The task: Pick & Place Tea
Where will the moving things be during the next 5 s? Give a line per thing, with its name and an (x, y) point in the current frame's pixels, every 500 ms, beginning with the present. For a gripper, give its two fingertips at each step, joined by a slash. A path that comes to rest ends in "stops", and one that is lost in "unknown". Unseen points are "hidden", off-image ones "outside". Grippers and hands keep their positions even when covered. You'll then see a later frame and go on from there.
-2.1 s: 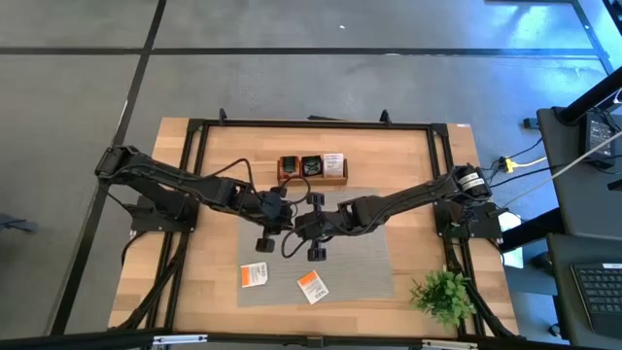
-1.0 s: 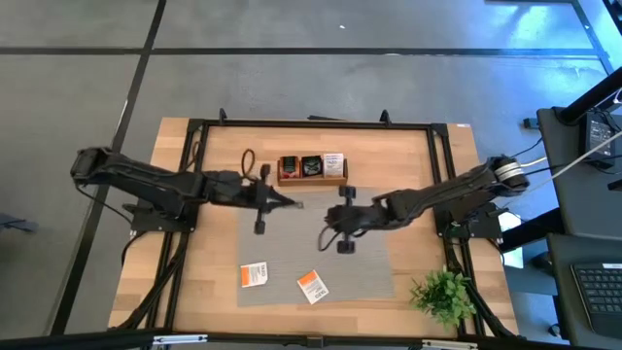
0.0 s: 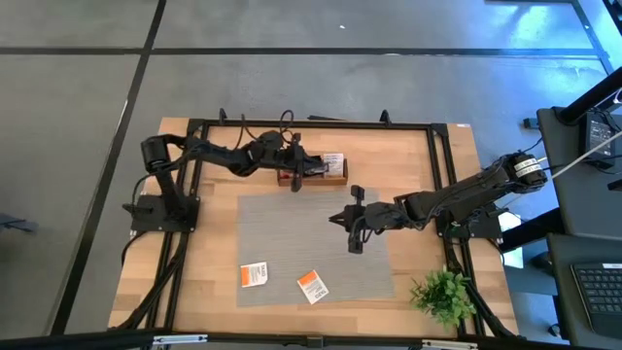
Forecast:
robot's left gripper: (323, 165)/(323, 165) (318, 164)/(318, 164) (316, 162)/(316, 162) (315, 162)/(316, 163) (313, 156)/(314, 159) (320, 165)/(320, 172) (304, 248)/(300, 254) (306, 270)/(302, 277) (311, 278)/(307, 285) stops
robot's right gripper: (329, 221)/(329, 219) (330, 221)/(330, 219) (330, 221)/(330, 219) (330, 221)/(330, 219) (330, 221)/(330, 219) (330, 221)/(330, 219) (327, 238)/(327, 237) (328, 271)/(328, 270) (325, 289)/(325, 287) (327, 294)/(327, 292) (334, 282)/(334, 281)

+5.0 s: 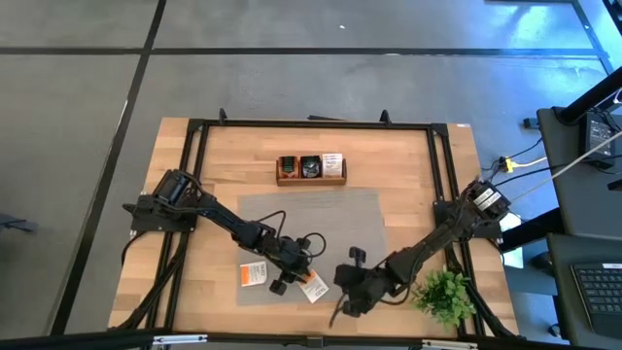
robot's right gripper: (334, 282)/(334, 281) (330, 297)/(332, 292) (323, 300)/(331, 291) (318, 299)/(326, 294) (316, 298)/(323, 295) (318, 294)/(324, 291) (314, 286)/(320, 284) (316, 288)/(322, 285) (315, 292)/(320, 289) stops

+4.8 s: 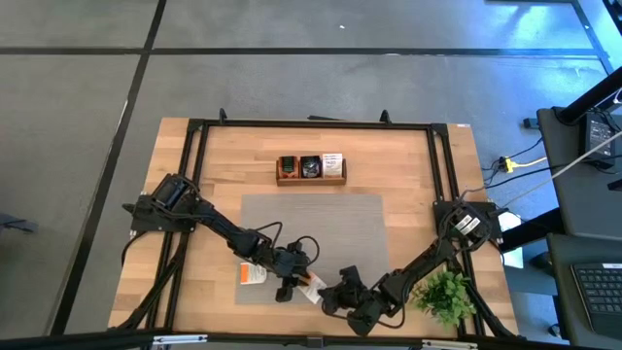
white and orange tea packet: (312, 287) (311, 287) (310, 287) (318, 270) (326, 253) hidden hidden hidden hidden hidden hidden
robot's left gripper: (309, 277)/(308, 283) (309, 278)/(307, 285) (309, 278)/(307, 285) (305, 273)/(303, 281) (288, 260)/(287, 268) (273, 255)/(272, 263) (267, 253)/(267, 260) (267, 253)/(267, 260) (268, 251)/(268, 258) stops
robot's right gripper: (318, 290)/(320, 289) (319, 290)/(319, 290) (320, 290)/(320, 290) (322, 287)/(322, 287) (335, 271)/(335, 271) (341, 216)/(341, 216) (342, 167)/(342, 167) (341, 163)/(341, 163) (346, 171)/(346, 171) (346, 167)/(346, 167) (339, 163)/(339, 161)

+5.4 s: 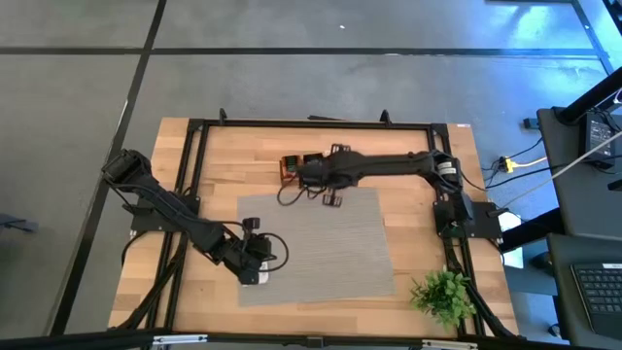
white and orange tea packet: (256, 273) (255, 273) (255, 273) (256, 272) (258, 270) (259, 267) (266, 267) stops
grey placemat: (314, 246) (314, 246) (314, 246) (314, 246) (314, 246) (315, 246) (325, 243) stops
robot's left gripper: (269, 248)/(269, 255) (250, 278)/(249, 285) (245, 282)/(245, 289) (246, 276)/(246, 283) (251, 271)/(251, 278) (257, 268)/(258, 275) (258, 268)/(259, 275) (261, 268)/(262, 275) stops
robot's right gripper: (336, 173)/(336, 171) (284, 245)/(284, 243) (277, 265)/(277, 263) (285, 267)/(285, 265) (286, 270)/(286, 268) (286, 270)/(286, 268) (283, 269)/(284, 267) (282, 268)/(283, 267) (281, 263)/(283, 261) (279, 271)/(286, 263) (277, 269)/(285, 263)

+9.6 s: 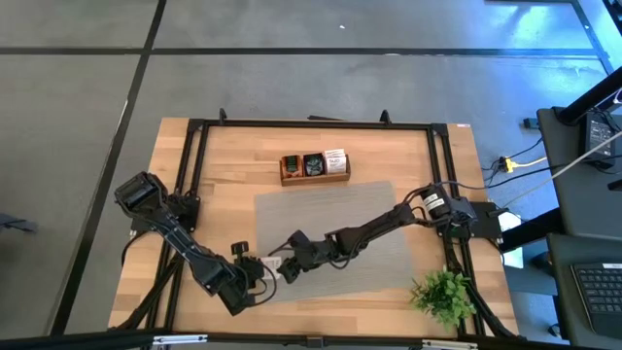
robot's right gripper: (277, 271)/(285, 264) (274, 269)/(282, 262) (274, 273)/(282, 267) (270, 279)/(277, 273) (273, 281)/(277, 277) (276, 278)/(277, 277) (276, 277)/(276, 277) (315, 238)/(315, 237) (343, 172)/(343, 171) (353, 165)/(353, 164) (351, 163)/(351, 163)

